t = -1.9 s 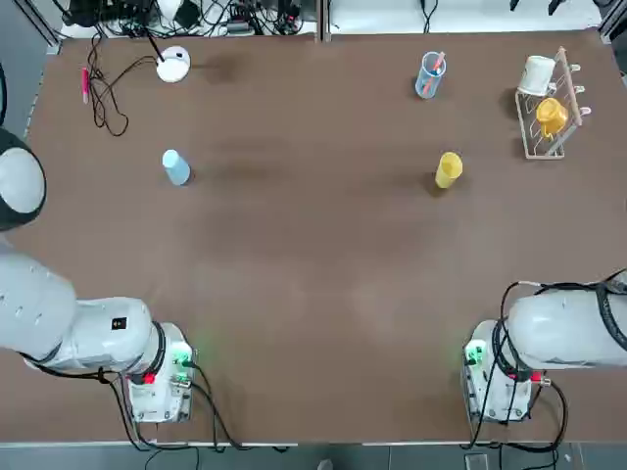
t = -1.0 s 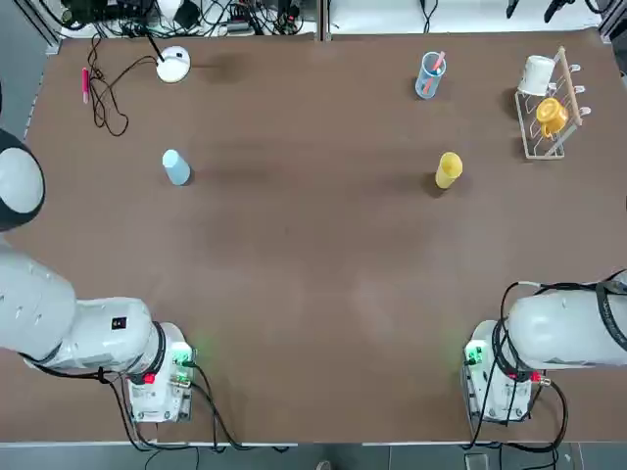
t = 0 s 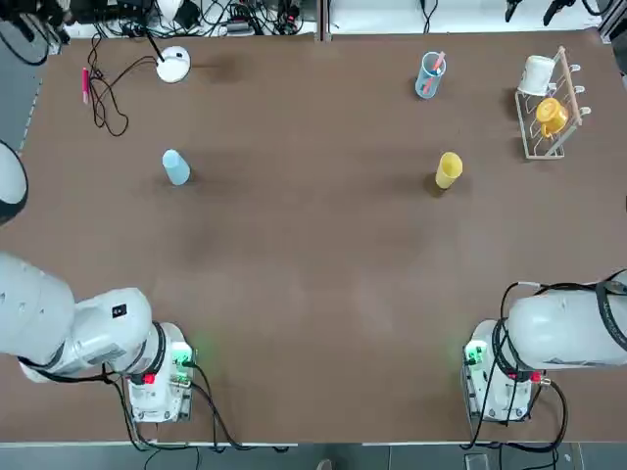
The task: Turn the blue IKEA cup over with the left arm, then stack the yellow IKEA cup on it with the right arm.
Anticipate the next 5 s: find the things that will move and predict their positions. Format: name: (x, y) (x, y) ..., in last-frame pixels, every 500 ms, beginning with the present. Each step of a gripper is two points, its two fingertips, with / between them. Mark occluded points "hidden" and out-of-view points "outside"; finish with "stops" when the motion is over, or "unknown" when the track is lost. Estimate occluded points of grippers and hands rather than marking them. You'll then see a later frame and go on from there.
left gripper: (69, 37)/(63, 42) (74, 44)/(68, 49) (79, 50)/(74, 57) (93, 64)/(87, 71) (111, 82)/(105, 91) (129, 98)/(122, 109) (139, 104)/(130, 119) (145, 117)/(134, 135) (153, 129)/(141, 150) (162, 138)/(152, 161) (165, 143)/(156, 170)

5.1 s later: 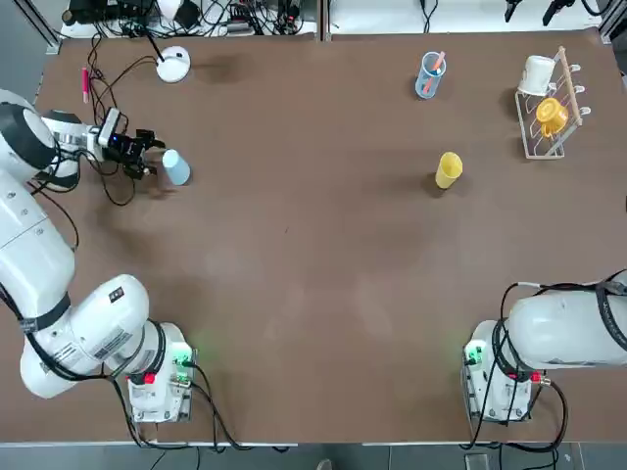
light blue plastic cup: (176, 167) (176, 167) (176, 167) (178, 165) (179, 163) (181, 160) (180, 148) (173, 128) (181, 110) (197, 86) (218, 63)
left gripper: (166, 144)/(157, 172) (169, 147)/(163, 176) (174, 149)/(169, 179) (179, 149)/(174, 177) (182, 149)/(179, 176) (184, 147)/(183, 174) (183, 135)/(182, 161) (176, 115)/(175, 142) (185, 97)/(183, 125) (202, 73)/(198, 102) (225, 51)/(219, 80)

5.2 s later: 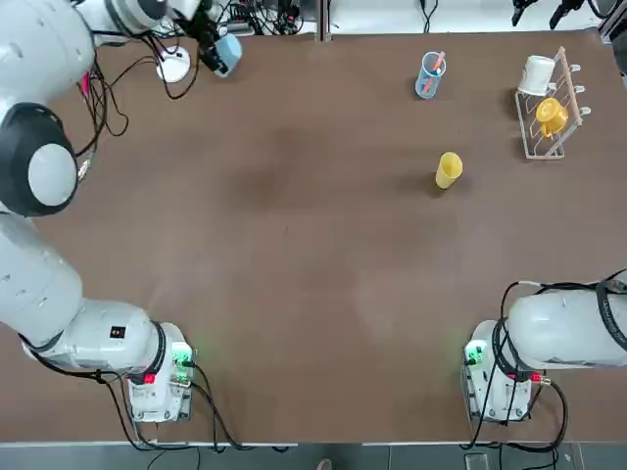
light blue plastic cup: (227, 55) (254, 65) (268, 85) (282, 106) (295, 122) (307, 137) (312, 147) (313, 154) (314, 162) stops
left gripper: (234, 42)/(227, 71) (264, 57)/(246, 81) (273, 75)/(263, 101) (283, 94)/(281, 121) (296, 110)/(293, 136) (310, 125)/(304, 149) (316, 136)/(309, 159) (318, 143)/(310, 166) (319, 151)/(310, 173) (320, 154)/(311, 177) (322, 155)/(312, 179)

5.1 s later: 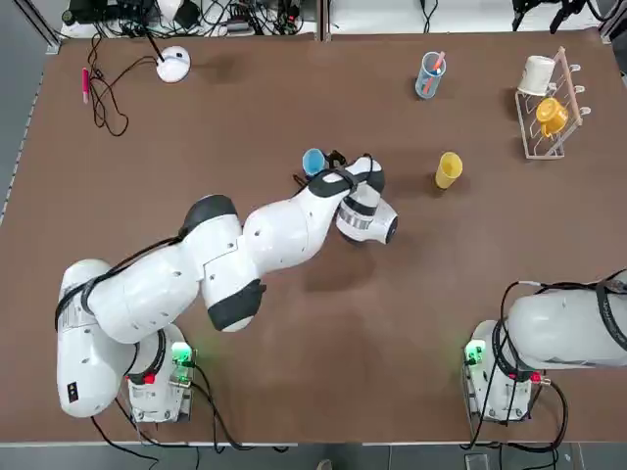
left gripper: (322, 155)/(312, 179) (327, 137)/(318, 165) (304, 87)/(302, 117) (278, 47)/(284, 80) outside outside outside outside outside outside outside
right gripper: (515, 30)/(553, 32) (515, 30)/(553, 32) (514, 31)/(551, 33) (506, 42)/(542, 45) (489, 69)/(522, 72) (475, 96)/(506, 99) (465, 124)/(493, 125) (457, 144)/(483, 144) (453, 152)/(474, 153) (448, 161)/(466, 161) (446, 165)/(460, 166)

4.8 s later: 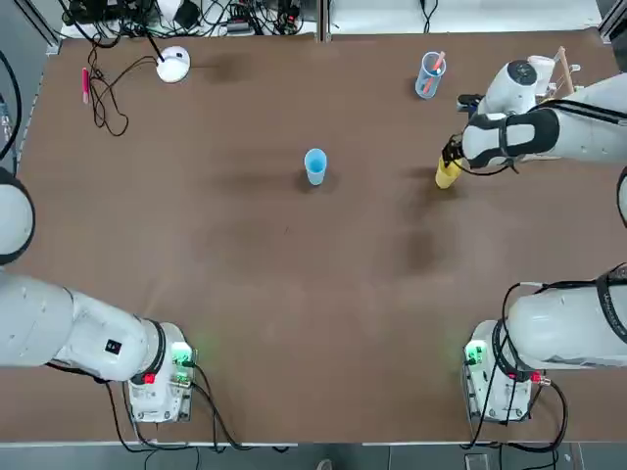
yellow plastic cup: (449, 170) (449, 170) (449, 170) (449, 170) (449, 167) (445, 162) (425, 141) (393, 113) (359, 120) (340, 126) (332, 132)
right gripper: (446, 165)/(460, 166) (448, 165)/(461, 166) (449, 165)/(462, 167) (450, 166)/(461, 168) (455, 166)/(461, 168) (454, 161)/(458, 163) (433, 140)/(438, 142) (402, 112)/(407, 114) (367, 119)/(372, 121) (348, 125)/(353, 127) (340, 131)/(345, 133)

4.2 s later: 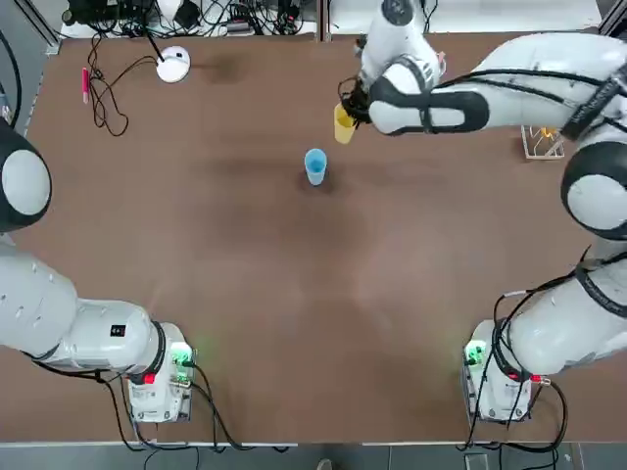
yellow plastic cup: (345, 122) (337, 129) (329, 135) (321, 145) (317, 148) (313, 156) (314, 161) stops
right gripper: (353, 121)/(358, 123) (345, 127)/(350, 129) (337, 133)/(342, 135) (329, 143)/(334, 145) (324, 147)/(329, 149) (320, 155)/(325, 157) (320, 157)/(328, 159) (327, 143)/(342, 147) (340, 118)/(362, 125) (363, 94)/(392, 102) (427, 69)/(458, 73)

